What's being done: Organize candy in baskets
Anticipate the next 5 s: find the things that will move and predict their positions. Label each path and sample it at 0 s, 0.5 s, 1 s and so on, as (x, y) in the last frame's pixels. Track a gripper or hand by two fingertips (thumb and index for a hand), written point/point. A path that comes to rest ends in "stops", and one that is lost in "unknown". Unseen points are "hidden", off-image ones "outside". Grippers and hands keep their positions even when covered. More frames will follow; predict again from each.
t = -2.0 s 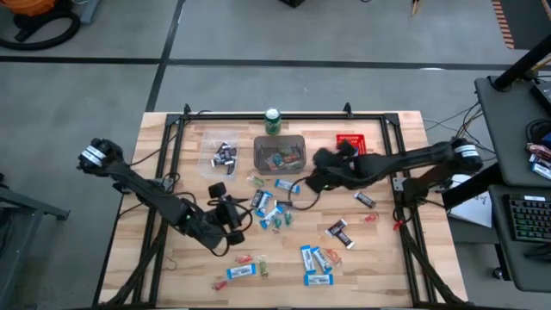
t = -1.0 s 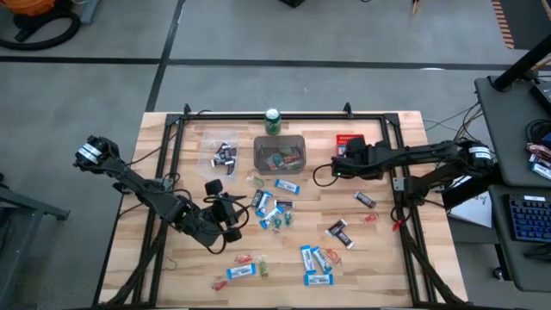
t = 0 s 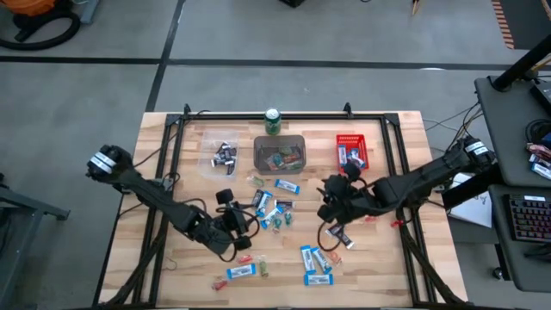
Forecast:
robot's left gripper: (256, 206)/(259, 214) (264, 213)/(268, 224) (267, 211)/(272, 221) (270, 214)/(275, 224) (268, 212)/(272, 222) (266, 216)/(269, 225) (266, 218)/(267, 220) (272, 213)/(272, 214) (275, 216)/(275, 216) (276, 217)/(276, 218) (263, 202)/(266, 213)
robot's right gripper: (318, 188)/(322, 181) (325, 214)/(327, 206) (323, 217)/(325, 209) (322, 218)/(324, 209) (322, 218)/(324, 209) (322, 218)/(324, 209) (321, 218)/(323, 210) (307, 213)/(309, 205) (287, 218)/(287, 209) (282, 214)/(282, 213) (301, 188)/(301, 187)

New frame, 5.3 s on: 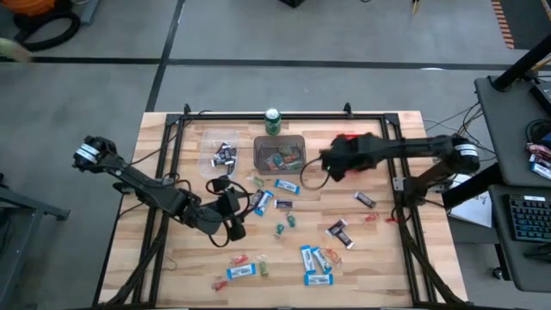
green wrapped candy: (279, 230) (279, 230) (279, 230) (279, 230) hidden hidden hidden hidden hidden hidden (265, 154)
robot's left gripper: (253, 195)/(257, 206) (253, 196)/(258, 206) (261, 208)/(268, 221) (267, 214)/(274, 228) (275, 223)/(281, 236) (275, 226)/(277, 230) (268, 202)/(268, 203) (264, 162)/(264, 162) (260, 144)/(261, 147) (262, 146)/(265, 152) (263, 180)/(264, 185)
robot's right gripper: (349, 157)/(350, 156) (350, 149)/(351, 148) (349, 149)/(350, 147) (347, 149)/(353, 145) (344, 153)/(350, 148) (343, 154)/(349, 149) (341, 154)/(347, 149) (336, 156)/(342, 151) (333, 156)/(339, 152) (331, 161)/(337, 156) (331, 197)/(335, 191)

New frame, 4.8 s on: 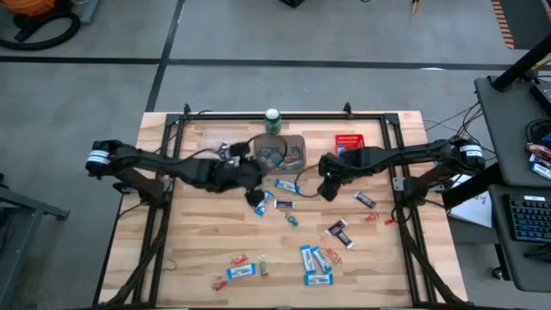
dark brown chocolate bar: (365, 200) hidden hidden hidden hidden hidden hidden hidden hidden (313, 200) (312, 200)
robot's left gripper: (265, 164)/(266, 170) (261, 201)/(262, 206) (259, 210)/(258, 214) (259, 209)/(258, 214) (259, 209)/(259, 214) (261, 212)/(261, 217) (260, 212)/(260, 217) (262, 210)/(263, 215) (275, 207)/(275, 210) (294, 206)/(294, 206) (293, 206)/(293, 206)
robot's right gripper: (328, 184)/(332, 178) (347, 204)/(351, 198) (366, 201)/(371, 195) (359, 203)/(363, 197) (356, 198)/(356, 197) (332, 197)/(332, 197) (352, 193)/(352, 193) (324, 195)/(324, 195) (313, 199)/(313, 199) (323, 195)/(323, 195) (310, 194)/(310, 194)

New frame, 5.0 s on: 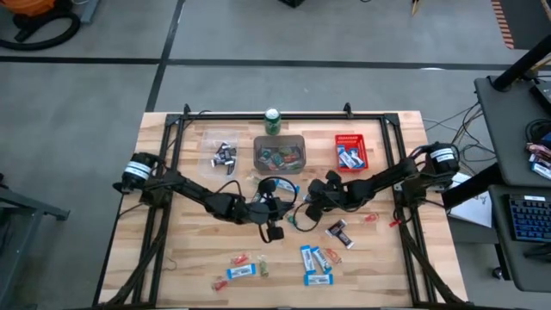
dark brown chocolate bar: (312, 200) hidden (314, 205) (313, 205) hidden hidden hidden (306, 207) (301, 209) stops
robot's left gripper: (293, 206)/(293, 206) (293, 210)/(293, 210) (305, 215)/(305, 215) (306, 213)/(306, 213) (304, 212)/(304, 212) (303, 212)/(303, 212) (302, 213)/(302, 213) (299, 207)/(299, 207) (290, 206)/(291, 210) (296, 207)/(298, 220) (298, 203)/(301, 214)
robot's right gripper: (310, 194)/(310, 194) (305, 202)/(305, 202) (330, 199)/(330, 199) (323, 198)/(324, 196) (317, 203)/(321, 198) (312, 207)/(316, 202) (313, 203)/(313, 203) (312, 201)/(312, 201) (307, 203)/(307, 203) stops

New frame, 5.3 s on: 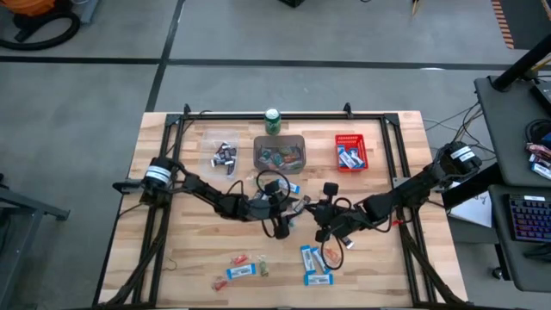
human hand: outside outside outside outside outside outside (175, 25)/(171, 32) (314, 11)/(309, 16) (364, 24)/(358, 29) outside outside
robot's left gripper: (298, 201)/(301, 212) (297, 208)/(298, 216) (296, 214)/(296, 214) (295, 214)/(295, 214) (296, 213)/(296, 213) (298, 209)/(298, 210) (297, 207)/(299, 216) (299, 210)/(299, 213) (294, 214)/(294, 214) stops
robot's right gripper: (304, 207)/(304, 207) (313, 202)/(313, 202) (308, 198)/(310, 195) (300, 204)/(304, 197) (302, 200)/(302, 200) (302, 201)/(302, 201) (301, 209)/(301, 209) (298, 209)/(298, 209) (308, 202)/(308, 202) stops

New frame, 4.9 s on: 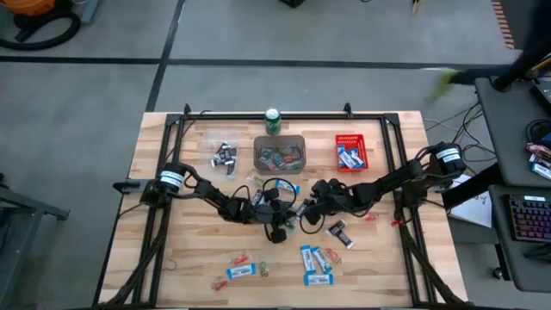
dark brown chocolate bar: (302, 209) (300, 210) (301, 212) (301, 216) (298, 217) (293, 214) (290, 204) hidden hidden hidden (223, 152)
robot's left gripper: (293, 215)/(293, 215) (293, 215)/(293, 215) (294, 215)/(294, 215) (296, 212)/(297, 216) (297, 217)/(298, 226) (297, 215)/(297, 216) (288, 201)/(288, 201) (220, 152)/(220, 152) (215, 151)/(220, 155) (245, 168)/(248, 175) (254, 180)/(256, 188)
robot's right gripper: (304, 202)/(310, 196) (299, 206)/(301, 203) (299, 206)/(300, 205) (298, 212)/(298, 211) (296, 214)/(296, 213) (294, 219)/(295, 213) (303, 208)/(306, 195) (306, 207)/(309, 194) (308, 207)/(312, 197) (324, 217)/(331, 211) (338, 225)/(346, 220)

